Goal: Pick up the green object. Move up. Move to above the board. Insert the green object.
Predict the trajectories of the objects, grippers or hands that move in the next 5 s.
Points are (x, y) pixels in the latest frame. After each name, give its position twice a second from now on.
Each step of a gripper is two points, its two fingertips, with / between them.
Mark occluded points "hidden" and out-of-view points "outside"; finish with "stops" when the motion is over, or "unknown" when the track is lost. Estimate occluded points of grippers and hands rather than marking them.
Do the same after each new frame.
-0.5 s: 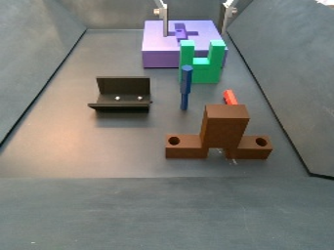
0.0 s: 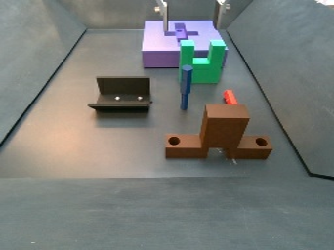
green U-shaped block: (201, 63) (201, 63) (201, 63) (201, 62) (200, 61) (199, 60) (200, 54) (202, 46) hidden hidden hidden
gripper: (166, 28)/(213, 27) (163, 32)/(202, 31) (164, 38)/(200, 36) (166, 49)/(200, 46) (175, 54)/(190, 53) (176, 53)/(191, 52) (175, 51)/(190, 50) (176, 47)/(191, 46) (179, 3)/(196, 2) outside outside

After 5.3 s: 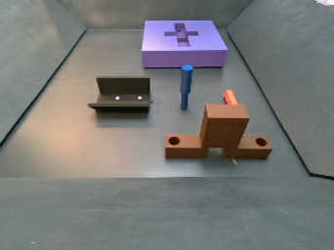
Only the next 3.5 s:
green U-shaped block: hidden (177, 2) (178, 7) (180, 13) (183, 16) (184, 18) (184, 25) (183, 29)
gripper: outside outside outside (160, 1)/(173, 2) (164, 6)/(177, 7) (164, 8)/(177, 9) (164, 17)/(176, 18) (164, 23)/(176, 23)

